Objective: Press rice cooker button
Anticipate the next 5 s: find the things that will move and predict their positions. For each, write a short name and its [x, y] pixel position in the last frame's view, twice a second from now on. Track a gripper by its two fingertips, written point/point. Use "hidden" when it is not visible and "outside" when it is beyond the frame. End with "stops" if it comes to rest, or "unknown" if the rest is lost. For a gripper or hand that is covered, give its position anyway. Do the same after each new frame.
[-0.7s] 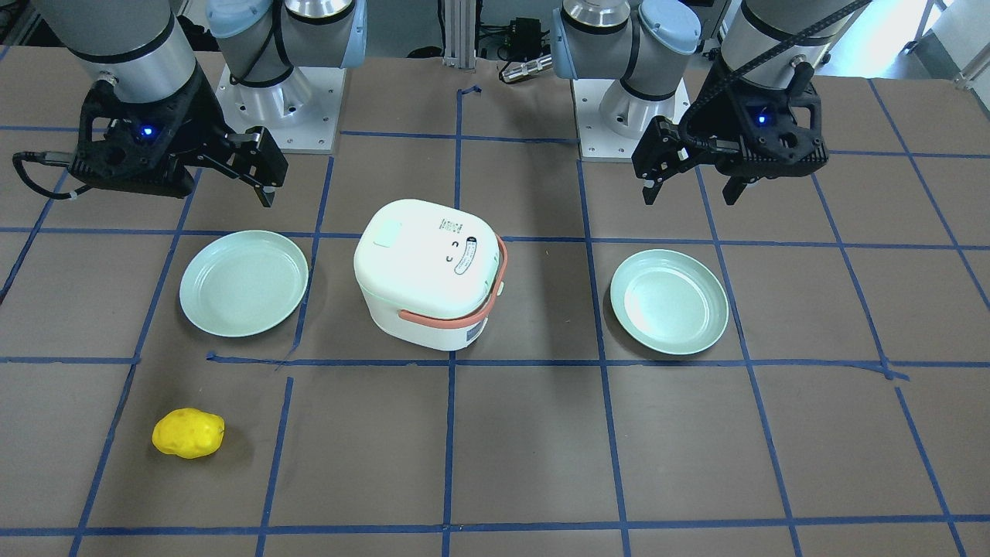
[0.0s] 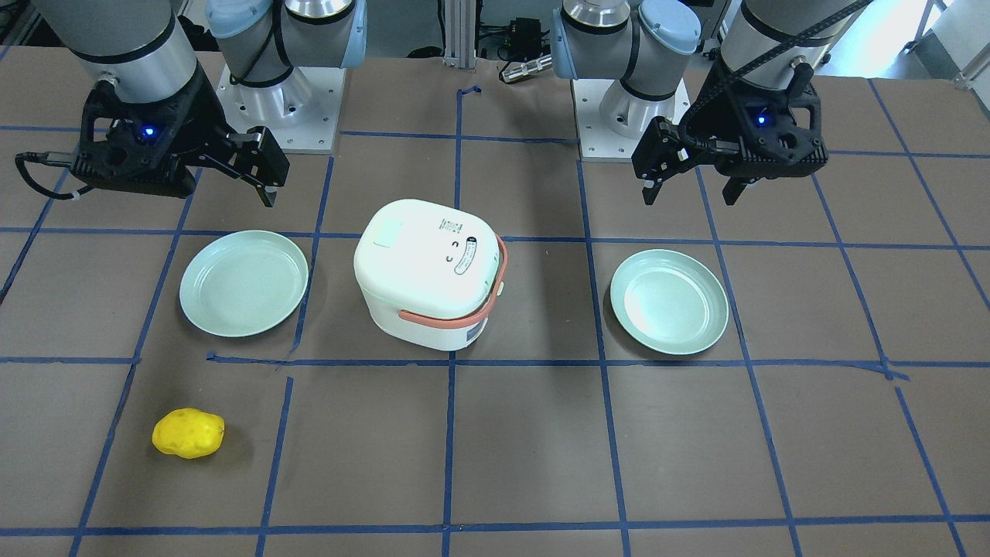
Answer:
robot's right gripper: [268, 200]/[189, 191] [269, 200]/[190, 191] [271, 200]/[193, 191] [272, 200]/[194, 191] [273, 200]/[195, 191] [295, 205]/[244, 198] [327, 221]/[326, 221] [368, 231]/[368, 231] [388, 228]/[388, 228] stops

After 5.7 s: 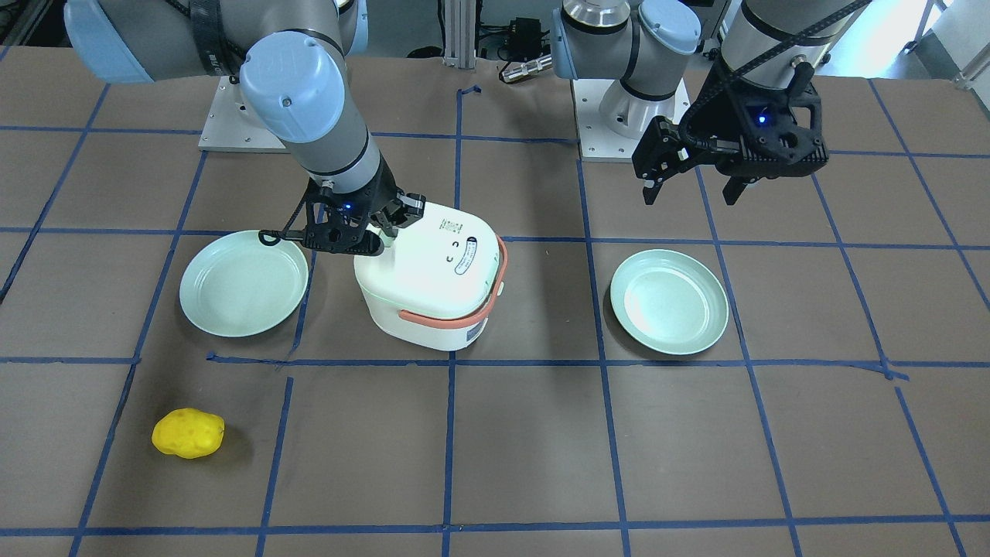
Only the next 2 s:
white rice cooker lid: [428, 254] [448, 244] [468, 234] [483, 227] [483, 227]
robot's right gripper: [393, 231]/[393, 231] [392, 232]/[390, 232] [379, 236]/[323, 227] [315, 234]/[234, 228] [248, 223]/[165, 221]

